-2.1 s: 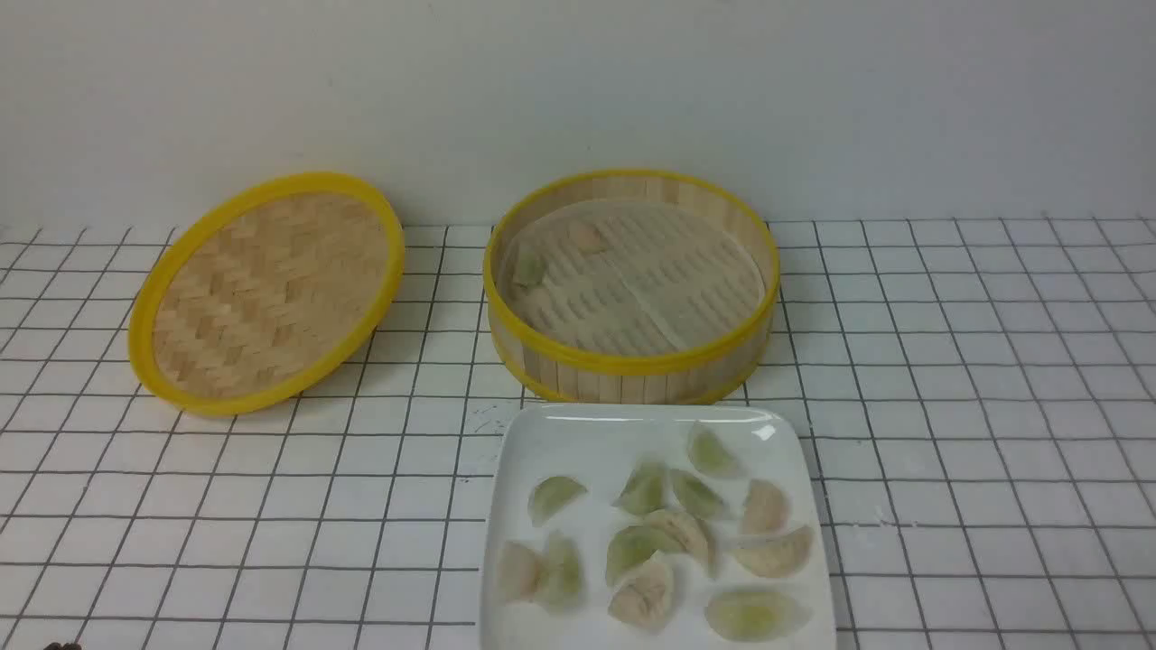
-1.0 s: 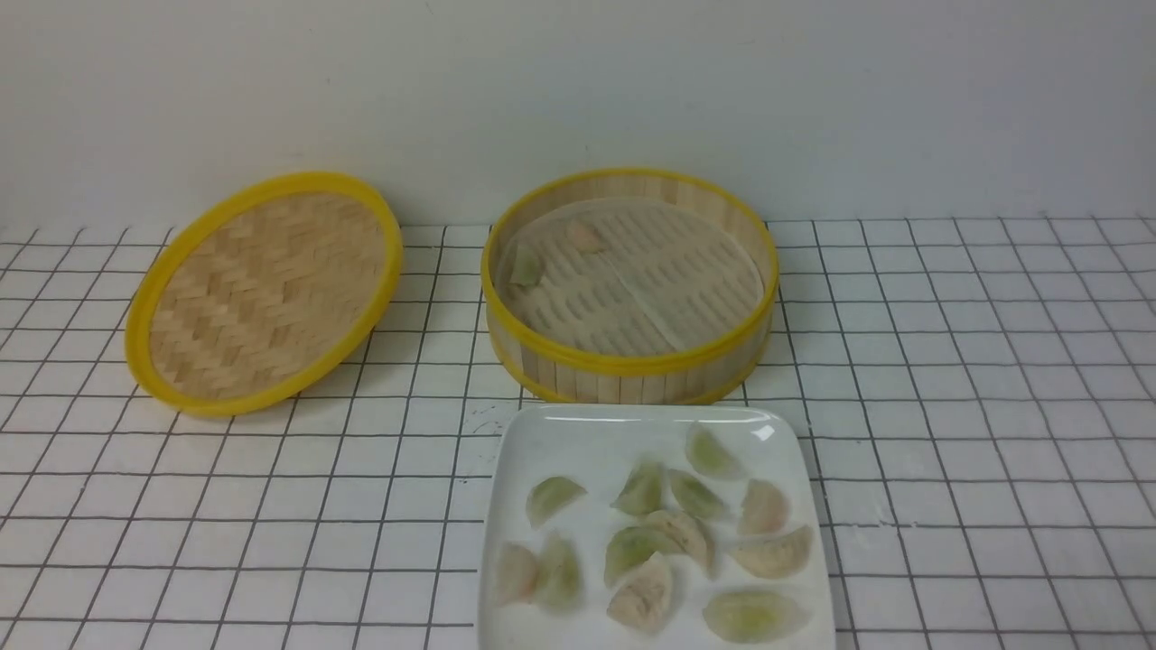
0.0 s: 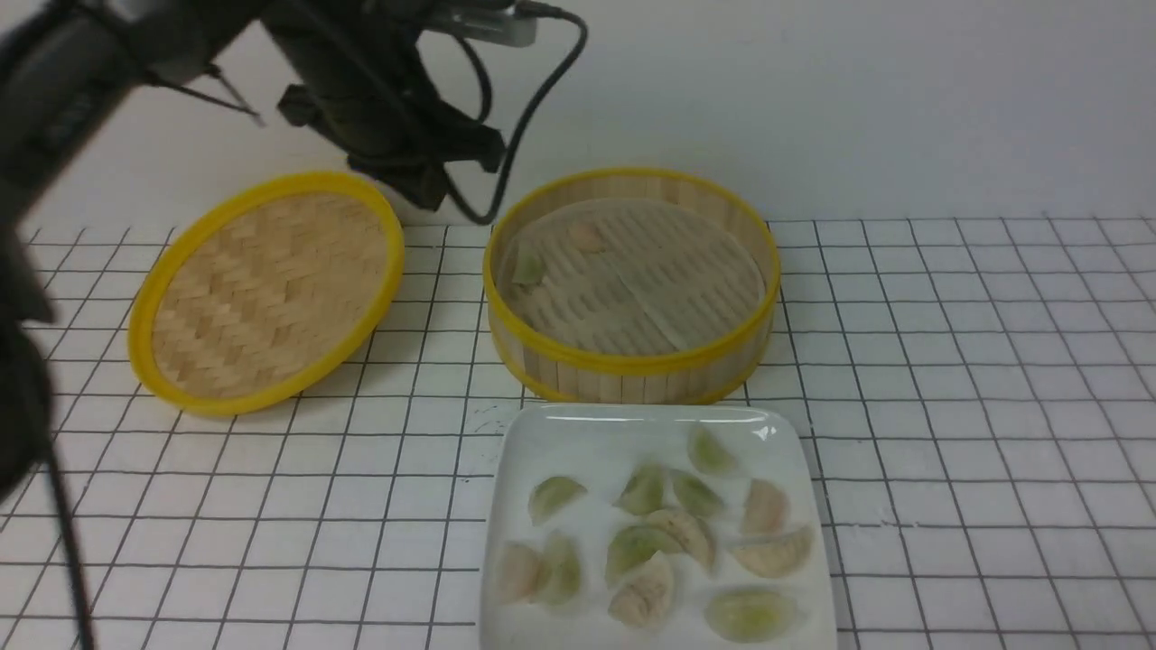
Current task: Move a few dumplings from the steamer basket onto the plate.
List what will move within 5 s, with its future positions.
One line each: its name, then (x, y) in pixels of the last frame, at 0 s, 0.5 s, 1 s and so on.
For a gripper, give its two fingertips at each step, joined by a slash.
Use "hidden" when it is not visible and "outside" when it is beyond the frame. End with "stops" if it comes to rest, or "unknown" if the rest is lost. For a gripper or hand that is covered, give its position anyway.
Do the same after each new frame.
green dumpling: (527, 265) (527, 266) (524, 272) hidden hidden (551, 287) hidden hidden hidden (601, 477) (601, 477)
robot's left gripper: (434, 188)/(434, 188) (542, 227)/(545, 229) (508, 256)/(551, 282) (518, 267)/(532, 276) (566, 221)/(566, 221) (542, 237)/(561, 248) (549, 277)/(563, 285) (567, 153)/(588, 159) (576, 437)/(595, 448) (579, 278)/(648, 296) (567, 192)/(618, 205)

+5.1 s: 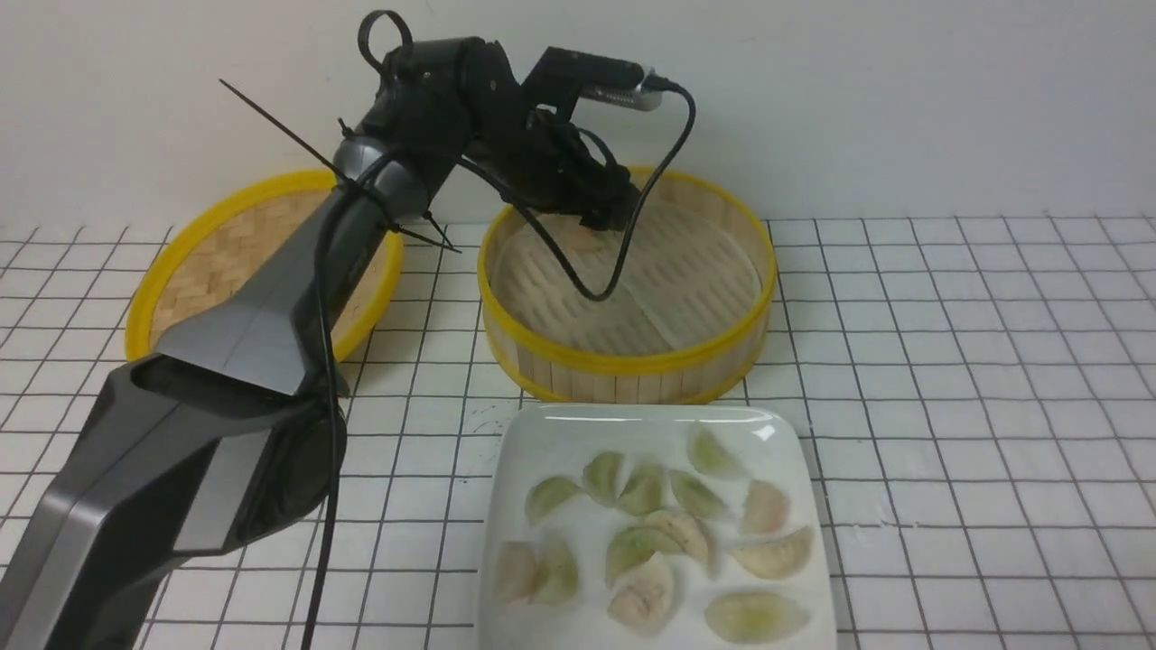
pink dumpling: (583, 231) hidden hidden (583, 229) hidden hidden hidden (574, 105) hidden (616, 489) (589, 505)
robot's left gripper: (571, 200)/(620, 215) (583, 222)/(620, 254) (583, 235)/(588, 239) (593, 203)/(593, 203) (573, 215)/(600, 242) (577, 216)/(599, 238) (575, 154)/(600, 177) (568, 94)/(605, 104) (639, 385)/(679, 409) (580, 438)/(651, 480) (565, 326)/(565, 326)

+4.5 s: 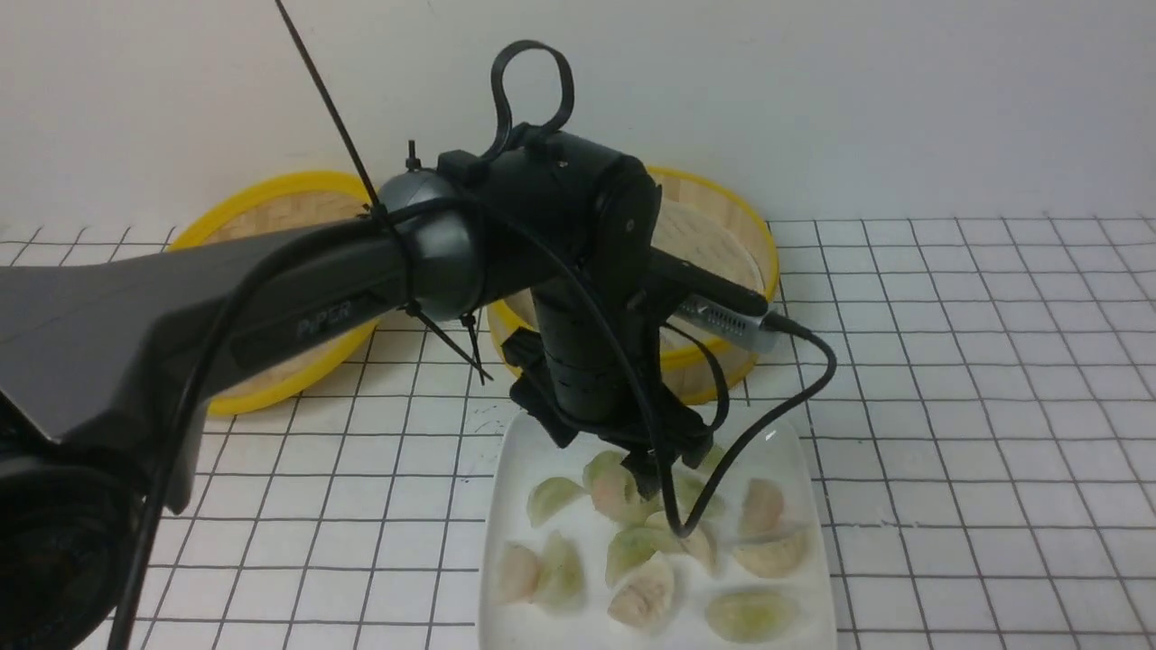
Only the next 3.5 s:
pink dumpling: (616, 489) (589, 505) (578, 511) stops
robot's left gripper: (580, 438)/(651, 480) (565, 326)/(565, 326) (379, 146)/(379, 146) outside outside outside stops

